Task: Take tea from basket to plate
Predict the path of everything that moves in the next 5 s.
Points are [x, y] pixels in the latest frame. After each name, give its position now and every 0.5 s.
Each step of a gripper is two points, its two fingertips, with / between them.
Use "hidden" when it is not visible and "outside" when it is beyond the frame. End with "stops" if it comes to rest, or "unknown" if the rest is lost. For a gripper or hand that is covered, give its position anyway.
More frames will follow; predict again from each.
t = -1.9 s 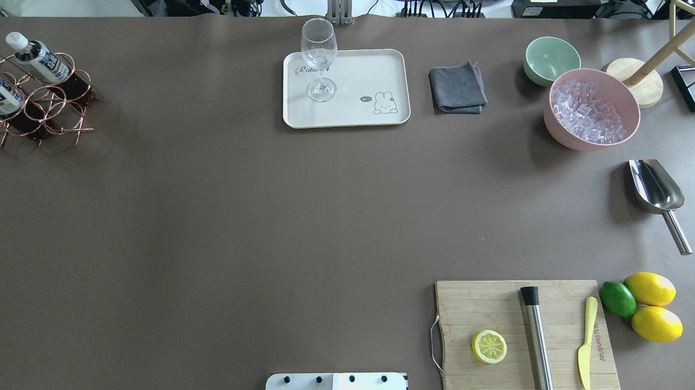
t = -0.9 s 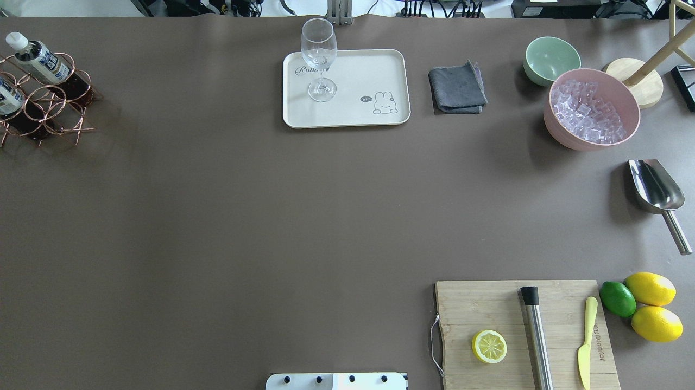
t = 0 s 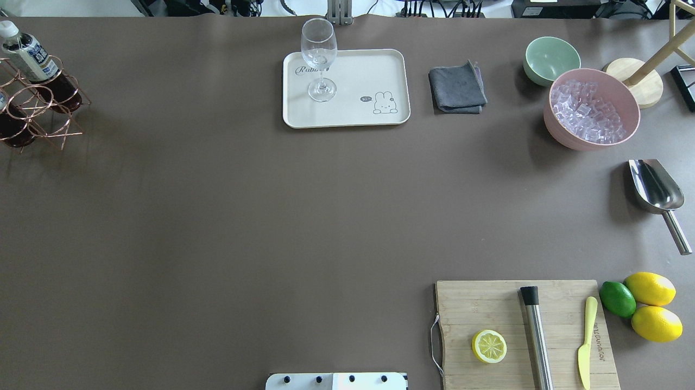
copper wire basket: [20, 100] [26, 86] [41, 94] [107, 116] [184, 137] [244, 163] [293, 197] [312, 214] [323, 207] stops
tea bottle with white cap: [41, 67] [47, 51] [74, 58] [159, 87] [235, 107] [293, 135] [338, 167] [355, 187] [364, 176] [370, 184] [368, 182]
tea bottle with white cap: [3, 113] [6, 97] [17, 100] [97, 126] [179, 151] [242, 180] [292, 211] [312, 230] [322, 220] [325, 226] [326, 226]
tea bottle with white cap: hidden hidden hidden [85, 87] [143, 106] [201, 137] [249, 173] [267, 189] [276, 181] [282, 186] [281, 186]
robot's left gripper: outside outside outside outside [113, 43]/[111, 57] [195, 86]/[194, 100] [270, 135]/[270, 149] [296, 150]/[297, 163] [300, 154]/[301, 167] stops
robot's right gripper: outside outside outside outside outside [694, 127]/outside [590, 131]/[621, 120] [493, 115]/[522, 98] [449, 119]/[472, 87] [427, 130]/[449, 94] [387, 130]/[413, 97]

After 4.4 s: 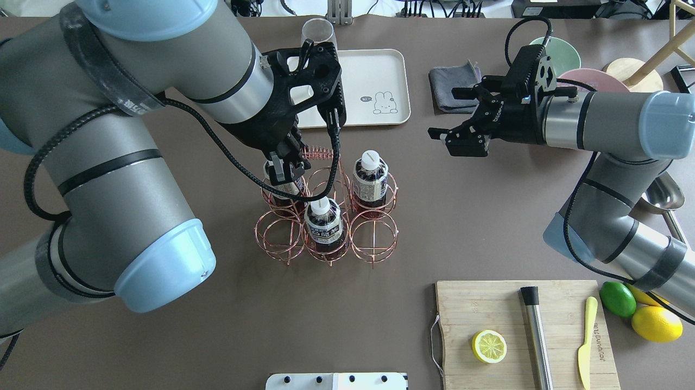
copper wire basket: [326, 211] [327, 211] [327, 211] [328, 211] [327, 211] [327, 211] [327, 211] [327, 211] [328, 210] [328, 209] [326, 197]
tea bottle with white cap: [370, 184] [369, 182] [367, 180] [366, 180] [367, 182] [367, 181] [366, 173] [365, 164] [368, 118] [381, 76] [381, 56]
tea bottle with white cap: [325, 226] [326, 226] [326, 226] [327, 225] [326, 225] [326, 225] [326, 225] [326, 225] [328, 223] [328, 222] [326, 211]
robot's right gripper: [429, 131]/[451, 95] [395, 128]/[420, 94] [363, 146]/[391, 113] [351, 168]/[379, 135] [351, 174]/[379, 141] [354, 167]/[375, 142] [356, 159]/[366, 146] [347, 142]/[359, 129] [350, 84]/[363, 72] [363, 30]/[377, 18] [370, 5]/outside

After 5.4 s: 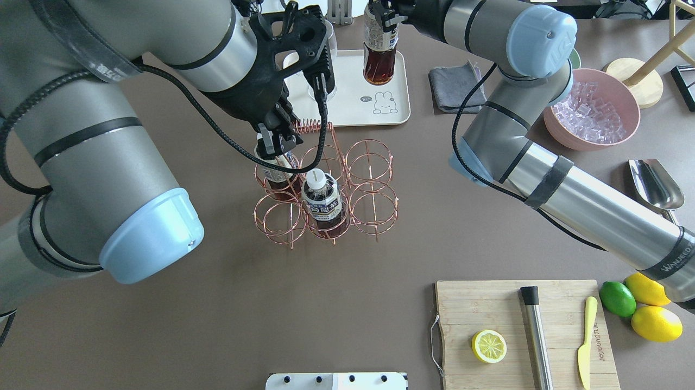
copper wire basket: [325, 187] [282, 155] [235, 122] [159, 95] [116, 94] [73, 94] [45, 94] [44, 97] [52, 95] stops
tea bottle with white cap: [380, 43] [374, 51] [370, 58] [381, 57] [380, 61] [379, 66] stops
tea bottle with white cap: [324, 203] [281, 168] [233, 134] [154, 107] [104, 105] [54, 103] [22, 103] [21, 106] [30, 101] [31, 105] [31, 107]
tea bottle with white cap: [279, 167] [235, 132] [186, 98] [108, 69] [67, 71] [27, 73] [2, 75] [2, 78] [11, 72] stops
robot's left gripper: [292, 130]/[293, 144] [253, 86]/[255, 100] [166, 32]/[167, 46] outside/[50, 7] outside outside outside outside outside outside outside
robot's right gripper: outside [353, 16]/[367, 9] [362, 21]/[376, 14] [374, 23]/[387, 17] [373, 35]/[386, 29] [368, 38]/[394, 25] [363, 32]/[399, 14] outside [499, 9]/[542, 7] [580, 78]/[630, 81] [685, 129]/outside

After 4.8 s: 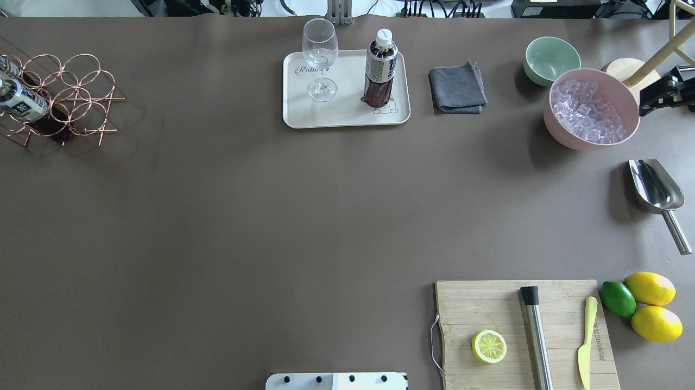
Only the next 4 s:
robot's right gripper: [646, 114]/outside outside outside outside outside outside stops

